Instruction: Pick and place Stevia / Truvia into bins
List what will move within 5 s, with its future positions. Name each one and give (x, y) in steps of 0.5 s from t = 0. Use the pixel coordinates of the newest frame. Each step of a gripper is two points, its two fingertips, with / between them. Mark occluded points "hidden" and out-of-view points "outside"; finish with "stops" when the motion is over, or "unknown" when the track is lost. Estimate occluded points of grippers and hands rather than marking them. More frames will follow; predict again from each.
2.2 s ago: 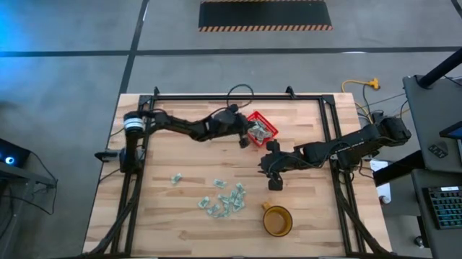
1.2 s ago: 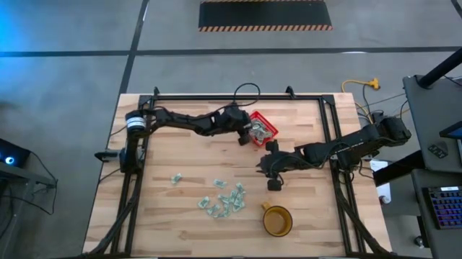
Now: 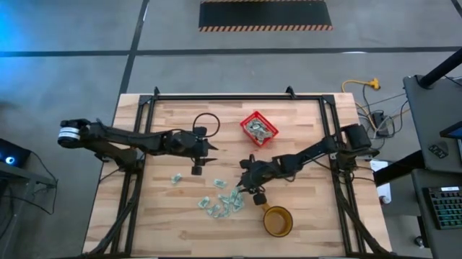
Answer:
green sweetener packet: (240, 189) (241, 188) (241, 187) (241, 186) (241, 186) (241, 186) (240, 186) hidden hidden hidden (252, 125)
robot's right gripper: (238, 191)/(237, 187) (240, 189)/(239, 184) (241, 189)/(240, 184) (241, 186)/(240, 182) (241, 187)/(240, 183) (241, 187)/(240, 183) (238, 189)/(237, 185) (238, 184)/(238, 184) (242, 169)/(242, 169) (256, 128)/(256, 128) (259, 126)/(259, 125)

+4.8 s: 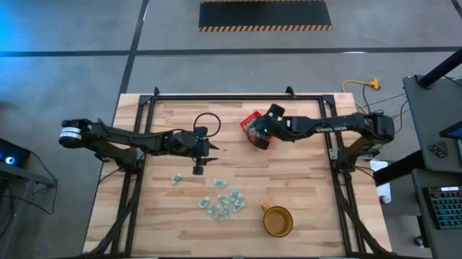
green sweetener packet: (176, 178) (176, 178) (176, 178) hidden hidden hidden hidden hidden (249, 131) (254, 129) (255, 129)
robot's left gripper: (219, 149)/(218, 157) (218, 149)/(218, 157) (201, 156)/(201, 163) (183, 168)/(185, 175) (178, 172)/(180, 179) (177, 173)/(178, 179) (190, 172)/(190, 172) (236, 143)/(236, 143) (251, 124)/(251, 124) (251, 118)/(252, 120) (248, 117)/(250, 125)
robot's right gripper: (260, 124)/(260, 124) (258, 124)/(260, 119) (259, 140)/(260, 133) (262, 162)/(262, 156) stops

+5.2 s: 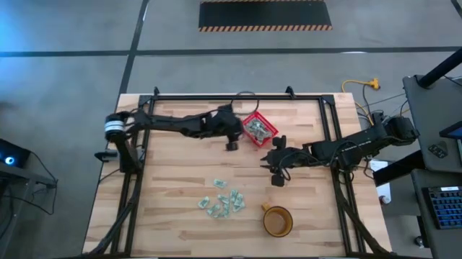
robot's left gripper: (241, 123)/(243, 131) (214, 152)/(214, 160) (207, 149)/(207, 158) stops
robot's right gripper: (261, 165)/(261, 161) (245, 184)/(243, 179) (233, 195)/(231, 189) (234, 197)/(231, 190) (234, 188)/(233, 186) (232, 196)/(231, 195) (232, 195)/(229, 188) (233, 192)/(231, 185) (234, 189)/(234, 188) (233, 179)/(233, 179) (246, 136)/(246, 136)

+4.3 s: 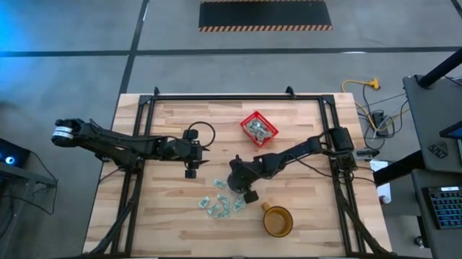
green sweetener packet: (232, 191) hidden hidden hidden hidden hidden (256, 125) stops
green sweetener packet: (219, 183) (219, 183) (219, 183) (219, 183) (219, 183) (219, 183) (220, 184) (220, 184) (220, 185) (232, 164) (247, 135)
robot's left gripper: (209, 151)/(209, 159) (209, 151)/(209, 159) (210, 151)/(210, 159) (211, 150)/(211, 159) (212, 152)/(212, 161) (215, 167)/(213, 175) (218, 175)/(216, 182) (219, 179)/(217, 186) (218, 182)/(217, 185) (229, 164)/(229, 164) (242, 132)/(242, 133)
robot's right gripper: (233, 188)/(233, 188) (237, 157)/(237, 157) (258, 118)/(258, 118) (253, 120)/(253, 120) (252, 121)/(255, 117) (254, 138)/(255, 132) (254, 160)/(254, 154) (255, 161)/(255, 156) (256, 161)/(256, 157) (262, 163)/(262, 159) (267, 161)/(267, 158)

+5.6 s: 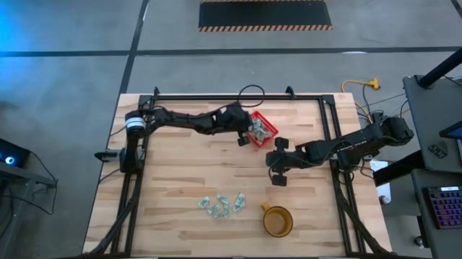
green sweetener packet: (240, 199) (240, 199) (240, 199) (240, 199) (240, 199) (239, 199) hidden hidden hidden (252, 128) (251, 127)
robot's left gripper: (251, 123)/(251, 123) (248, 119)/(250, 126) (233, 132)/(234, 143) (211, 141)/(213, 153) (208, 138)/(210, 150) (209, 139)/(211, 151) (209, 139)/(211, 151) (209, 139)/(211, 151) (209, 139)/(211, 151) (209, 147)/(210, 158) (214, 167)/(211, 179)
robot's right gripper: (267, 164)/(267, 161) (263, 165)/(263, 162) (250, 179)/(249, 175) (240, 194)/(238, 190) (241, 201)/(239, 196) (241, 197)/(240, 195) (236, 185)/(236, 185) (255, 132)/(255, 132) (263, 130)/(263, 130) (261, 135)/(264, 128) (254, 149)/(254, 142)

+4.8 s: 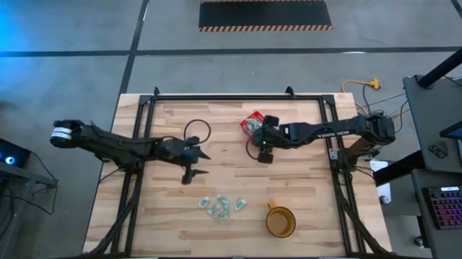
green sweetener packet: (223, 199) (223, 199) (223, 199) (223, 199) (226, 180) (229, 161) (234, 144) (243, 132) (251, 123) (256, 125) (256, 126)
robot's left gripper: (210, 159)/(209, 171) (219, 178)/(215, 190) (223, 190)/(219, 201) (224, 192)/(220, 201) (221, 195)/(220, 197) (225, 179)/(225, 179) (231, 139)/(231, 139) (236, 124)/(236, 124) (248, 124)/(248, 124) (252, 120)/(252, 124) (234, 118)/(234, 128)
robot's right gripper: (258, 142)/(260, 135) (253, 153)/(253, 147) (255, 155)/(255, 149) (255, 154)/(255, 149) (255, 154)/(255, 149) (257, 154)/(257, 150) (256, 164)/(256, 161) (250, 190)/(248, 186) (248, 194)/(247, 191) (246, 198)/(244, 194) (243, 204)/(241, 200)

